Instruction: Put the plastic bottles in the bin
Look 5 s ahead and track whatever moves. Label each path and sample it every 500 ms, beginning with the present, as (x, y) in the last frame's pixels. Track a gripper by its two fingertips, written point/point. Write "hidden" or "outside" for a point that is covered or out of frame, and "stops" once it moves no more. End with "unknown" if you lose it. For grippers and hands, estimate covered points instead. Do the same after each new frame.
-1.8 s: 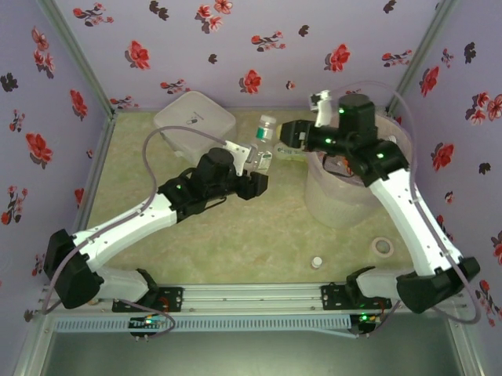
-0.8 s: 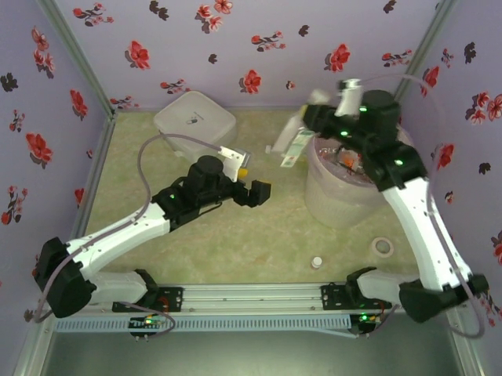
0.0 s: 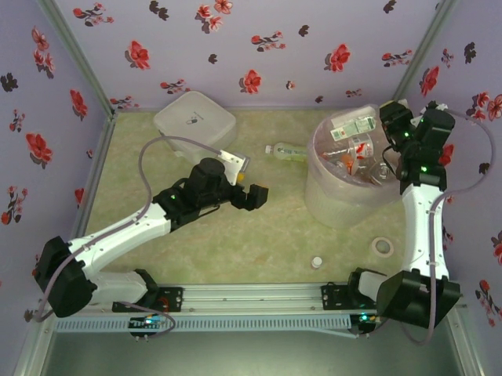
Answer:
clear bottle with green and white label: (358, 123) (355, 125) (354, 127) (353, 129) (352, 137) (352, 149) (351, 161) (352, 165) stops
clear plastic bottle: (380, 171) (380, 171) (383, 170) (386, 170) (386, 170) (385, 171) (388, 171) (391, 171) (391, 172) hidden hidden
robot's left gripper: (244, 177)/(267, 189) (245, 181)/(268, 192) (246, 180)/(269, 191) (246, 180)/(270, 191) (251, 180)/(274, 190) (253, 179)/(276, 190) (253, 167)/(276, 176) (258, 144)/(278, 153) (268, 135)/(284, 148) (275, 154)/(284, 167) (272, 161)/(277, 169)
robot's right gripper: (386, 107)/(389, 114) (385, 104)/(400, 122) (380, 107)/(394, 116) (356, 109)/(371, 113) (355, 127)/(369, 127) (347, 116)/(361, 118) (345, 141)/(359, 144) (375, 122)/(397, 133) (374, 136)/(396, 148) (368, 142)/(390, 153) (358, 139)/(376, 150)

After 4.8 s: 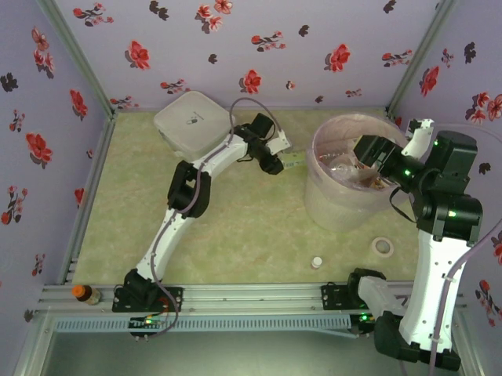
clear bottle with green and white label: (352, 166) (352, 166) (352, 166) (352, 166) (352, 166) (352, 166) (351, 165) (351, 169) (353, 180) (354, 182) (350, 179)
pale green bottle with white cap: (291, 160) (279, 142) (249, 107) (255, 124) (275, 126) (339, 89) hidden hidden (337, 137) (339, 140) (337, 142)
white bin with pink liner: (355, 172) (355, 172) (355, 172) (355, 172) (355, 172) (355, 172) (356, 172) (357, 176) (359, 185) stops
clear bottle with red label: (353, 150) (353, 150) (353, 150) (353, 150) (353, 150) (353, 150) (354, 150) (355, 153) (357, 163) stops
clear plastic bottle: hidden hidden (391, 172) hidden hidden (391, 172) (389, 174) (389, 180) (390, 191) (391, 193) (387, 191)
robot's left gripper: (275, 161)/(280, 170) (256, 152)/(264, 159) (227, 132)/(239, 136) (242, 151)/(253, 156) (243, 156)/(260, 165) (233, 170)/(256, 177) (232, 172)/(255, 178) (231, 173)/(254, 180) stops
robot's right gripper: (359, 141)/(378, 152) (359, 130)/(375, 141) (323, 105)/(338, 112) (266, 111)/(290, 114) (277, 108)/(289, 109) (371, 78)/(394, 74) (345, 105)/(360, 93) (341, 127)/(353, 114) (344, 130)/(377, 108) (337, 112)/(352, 111) (341, 125)/(354, 125)

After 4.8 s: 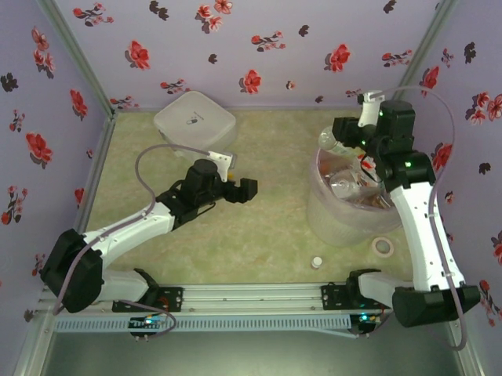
clear bottle with green and white label: (353, 182) (346, 175) (343, 173) (354, 183) (358, 186) (352, 183) (311, 172) (275, 164) (275, 164) (276, 161) (282, 139)
pale green bottle with white cap: (340, 144) (332, 138) (324, 136) (321, 145) (320, 148) (312, 145) (264, 145) (222, 146) stops
white bin with pink liner: (358, 187) (353, 184) (349, 181) (349, 181) (349, 180) (341, 177) (296, 171) (256, 166) stops
clear bottle with red label: (359, 165) (351, 160) (343, 157) (339, 164) (340, 165) (332, 162) (287, 157) (247, 152) (249, 151) (247, 151) (246, 147)
clear plastic bottle: (390, 194) (383, 186) (378, 179) (382, 175) (385, 172) (375, 168) (327, 159) (285, 151) (287, 147) hidden hidden
robot's left gripper: (233, 176)/(256, 182) (235, 176)/(258, 182) (225, 171)/(248, 172) (220, 165)/(243, 165) (220, 163)/(243, 164) (218, 163)/(241, 163) (195, 158)/(218, 155) (166, 151)/(190, 147) (182, 142)/(208, 142) (163, 142)/(193, 143) (178, 128)/(207, 131)
robot's right gripper: (338, 121)/(351, 120) (348, 129)/(364, 133) (327, 121)/(339, 123) (322, 128)/(334, 130) (385, 112)/(419, 122) (375, 153)/(399, 172) (322, 137)/(340, 150) (298, 116)/(322, 124) (277, 157)/(306, 153) (273, 163)/(293, 157) (280, 145)/(300, 139)

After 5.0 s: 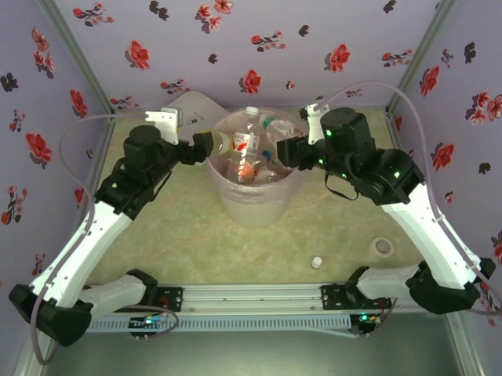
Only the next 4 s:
clear bottle with green and white label: (282, 139) (274, 139) (271, 141) (272, 143) stops
clear bottle with red label: (246, 147) (248, 155) (249, 158) stops
robot's left gripper: (179, 128)/(208, 131) (198, 143)/(222, 149) (204, 145)/(229, 154) (197, 137)/(224, 148) (201, 137)/(228, 148) (164, 121)/(198, 129) (114, 178)/(145, 169) (133, 187)/(161, 182) (137, 176)/(164, 174)
robot's right gripper: (281, 144)/(300, 139) (267, 140)/(286, 135) (261, 148)/(286, 140) (268, 144)/(287, 136) (274, 150)/(287, 145) (323, 132)/(353, 132) (349, 169)/(379, 176) (349, 179)/(376, 187) (342, 174)/(369, 181)

